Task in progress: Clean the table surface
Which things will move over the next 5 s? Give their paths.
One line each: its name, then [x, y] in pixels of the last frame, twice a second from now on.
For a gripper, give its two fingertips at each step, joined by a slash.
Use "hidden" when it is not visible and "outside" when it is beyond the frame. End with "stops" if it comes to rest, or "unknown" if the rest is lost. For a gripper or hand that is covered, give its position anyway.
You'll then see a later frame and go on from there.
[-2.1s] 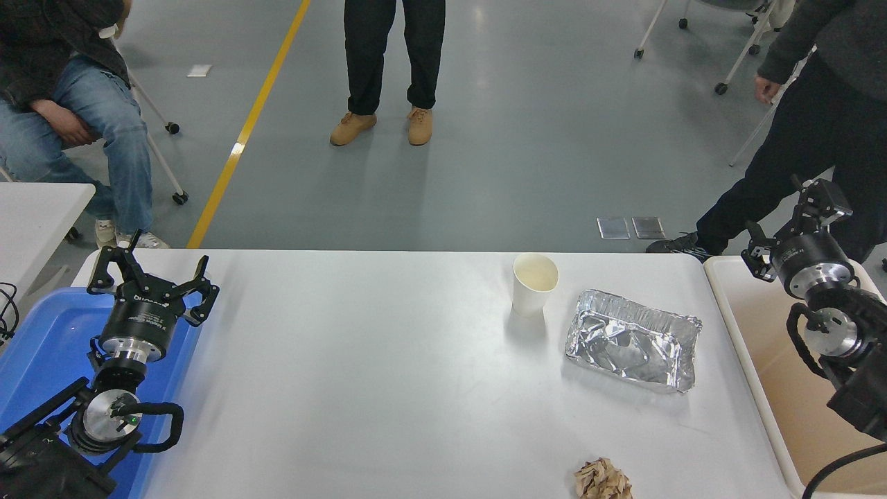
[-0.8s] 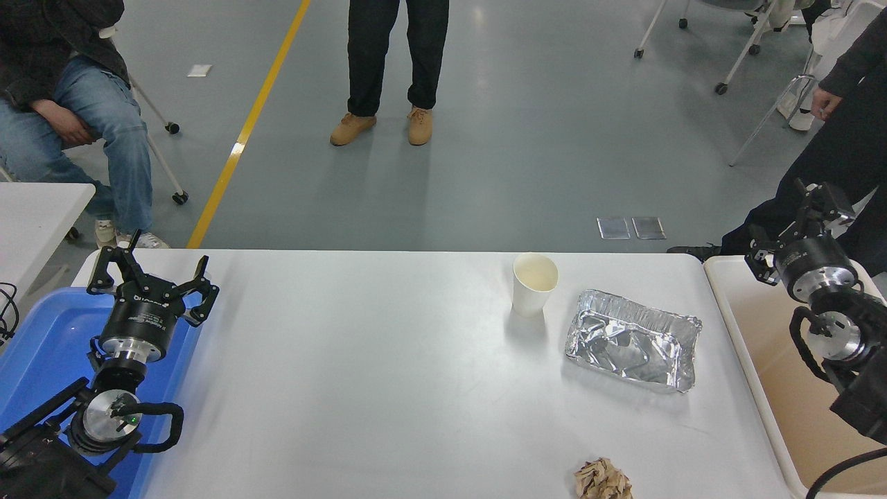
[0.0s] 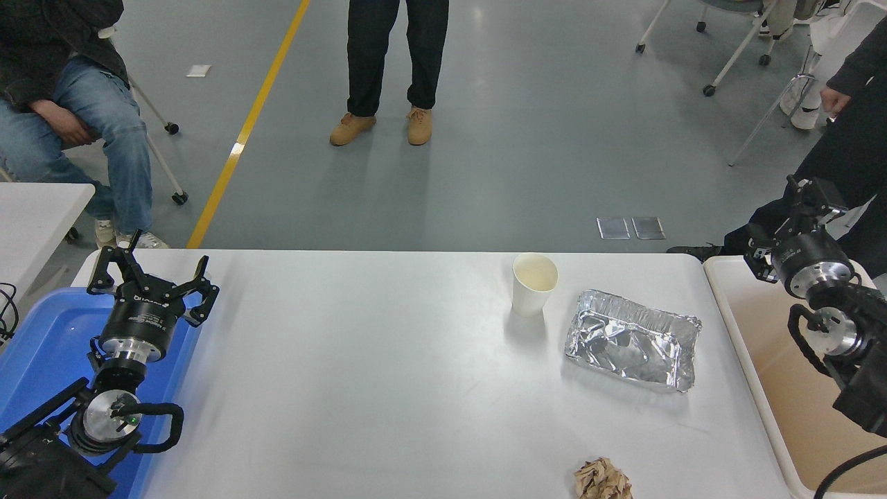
robot's right gripper: [793, 173]/[755, 217] [753, 141]/[736, 190] [694, 142]/[708, 183] [652, 204]/[688, 221] [623, 234]/[666, 240] [552, 245]/[595, 240] [544, 252]/[586, 246] [529, 270]/[570, 265] [525, 271]/[564, 266] [532, 273]/[570, 269] [531, 280]/[568, 276]

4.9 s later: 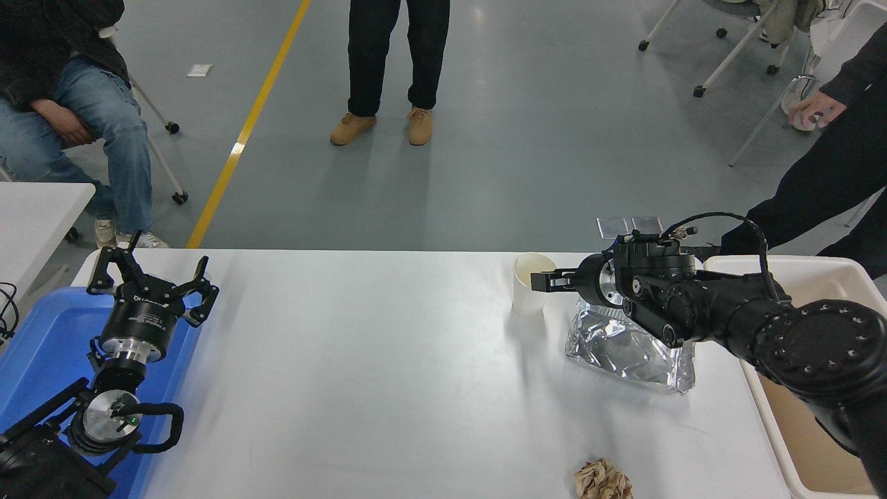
white paper cup: [534, 283] [534, 283] [536, 286] [539, 290] [539, 287] [539, 258] [622, 214] [719, 187] [813, 206] [866, 247] [881, 289]
robot's right gripper: [530, 280]/[567, 276] [534, 278]/[570, 275] [546, 284]/[568, 282] [552, 286]/[552, 286] [552, 283]/[552, 283] [553, 254]/[553, 254] [635, 208]/[635, 208] [741, 182]/[741, 182] [844, 220]/[844, 220] outside outside

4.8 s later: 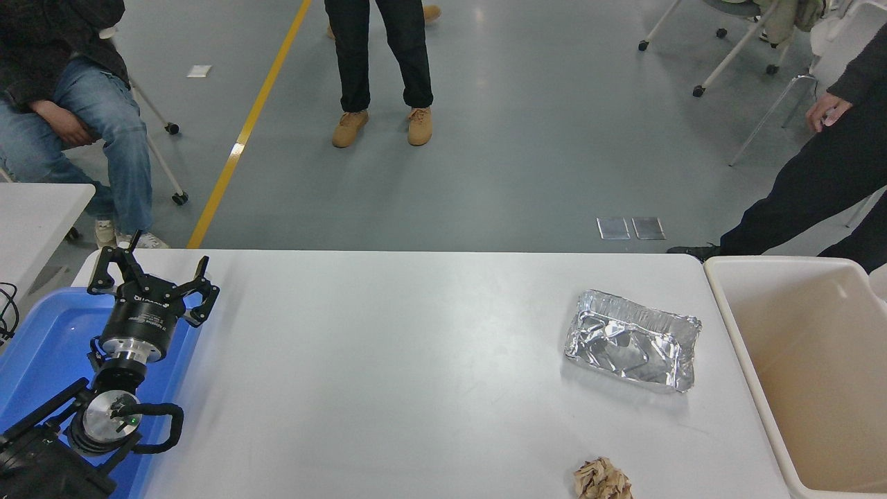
white paper cup: [882, 281] [879, 301] [852, 329] [844, 340] hidden hidden hidden hidden hidden hidden hidden
robot's right gripper: outside outside [870, 337]/[870, 337] [859, 343]/[862, 344] [861, 347]/[873, 349] [836, 343]/[868, 348] [829, 288]/[866, 305] [863, 231]/[886, 260] [865, 182]/[865, 225] [785, 163]/[755, 212] [780, 151]/[731, 192]

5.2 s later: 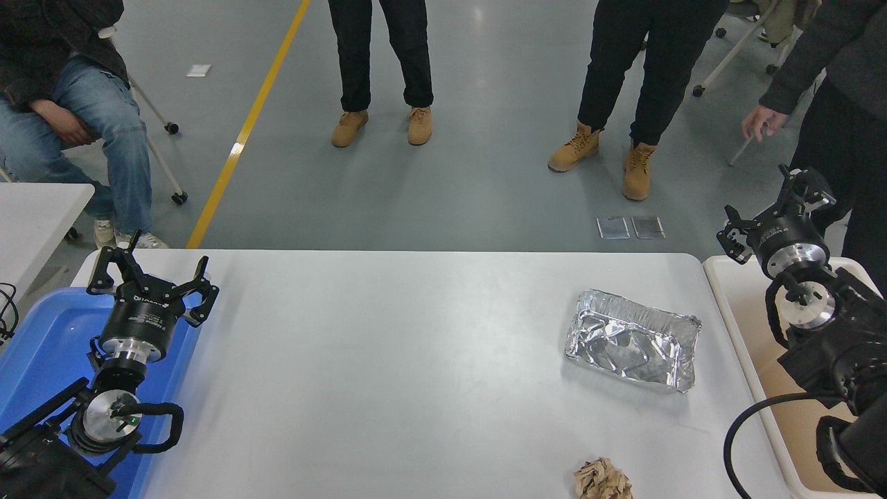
robot's right gripper: [787, 163]/[735, 201] [784, 172]/[740, 214] [784, 173]/[781, 221] [748, 239]/[787, 268] [727, 312]/[778, 330] [692, 343]/[743, 354] [677, 344]/[728, 352] [664, 357]/[712, 363] [659, 361]/[703, 365] [666, 362]/[690, 364] [679, 365]/[679, 365]

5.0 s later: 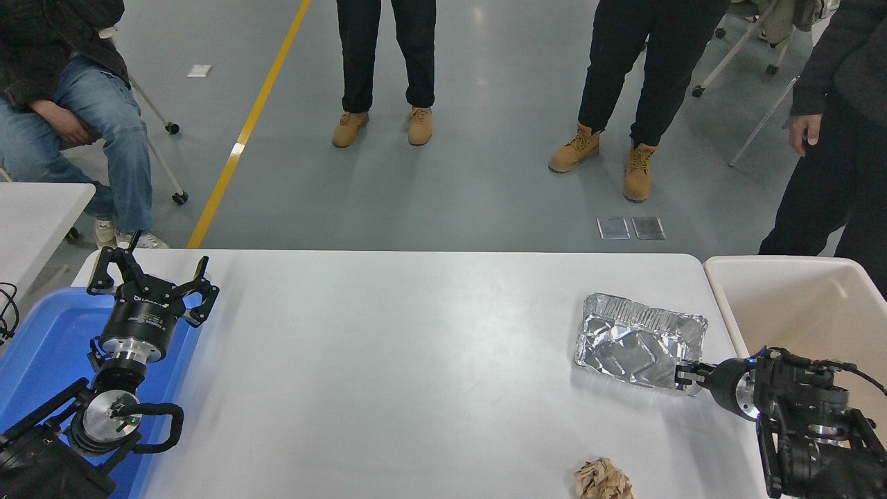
aluminum foil tray: [640, 344] [650, 303] [662, 236] [710, 144] [773, 96] [856, 67] [878, 123] [876, 191] [870, 248] [865, 290] [861, 312]
robot's right gripper: [679, 365]/[679, 365] [689, 330]/[689, 330] [700, 261]/[700, 261] [745, 181]/[745, 181] [826, 131]/[826, 131] outside outside outside outside outside outside

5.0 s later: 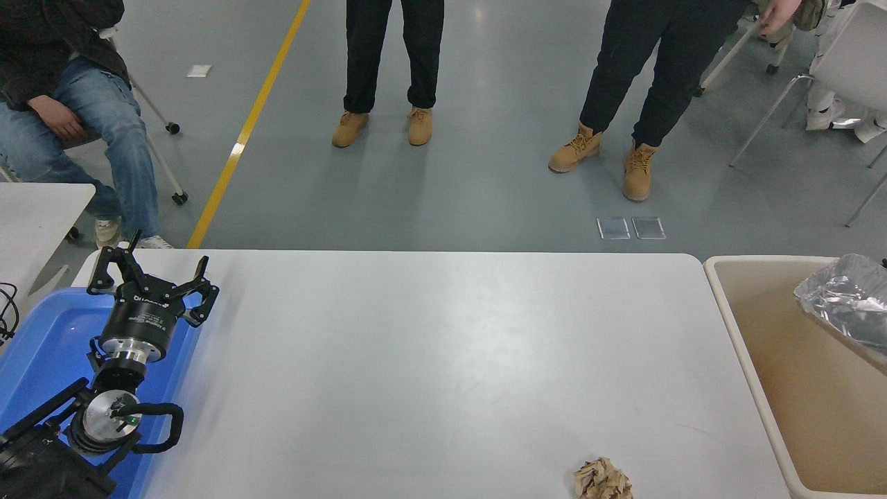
aluminum foil tray: [861, 312] [861, 324] [864, 343] [852, 353] [836, 355] [830, 356] [833, 355] [840, 353] [848, 349] hidden hidden
robot's right gripper: outside outside outside [886, 407]/[886, 407] [857, 409]/[857, 409] [837, 411]/[837, 411] [836, 409]/[836, 409] [843, 407]/[843, 407] [859, 403]/[859, 404] [864, 383]/[883, 428] outside

